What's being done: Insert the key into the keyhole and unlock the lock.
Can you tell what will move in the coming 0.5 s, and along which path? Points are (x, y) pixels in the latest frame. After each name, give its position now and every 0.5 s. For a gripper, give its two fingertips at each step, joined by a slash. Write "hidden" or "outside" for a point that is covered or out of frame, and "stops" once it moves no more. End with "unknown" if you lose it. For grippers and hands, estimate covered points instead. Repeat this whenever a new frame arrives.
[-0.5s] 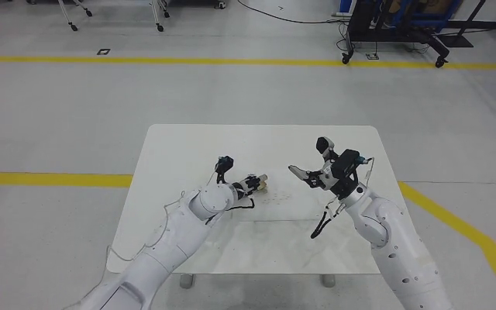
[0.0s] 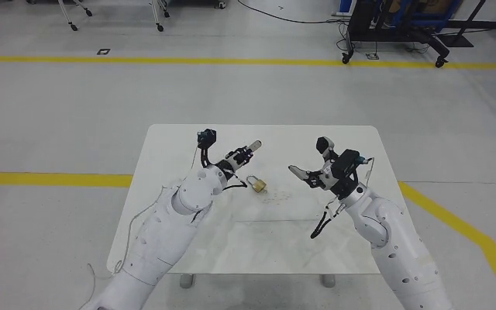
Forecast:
robot's left gripper: (238, 158)/(262, 142) (226, 133)/(262, 128)

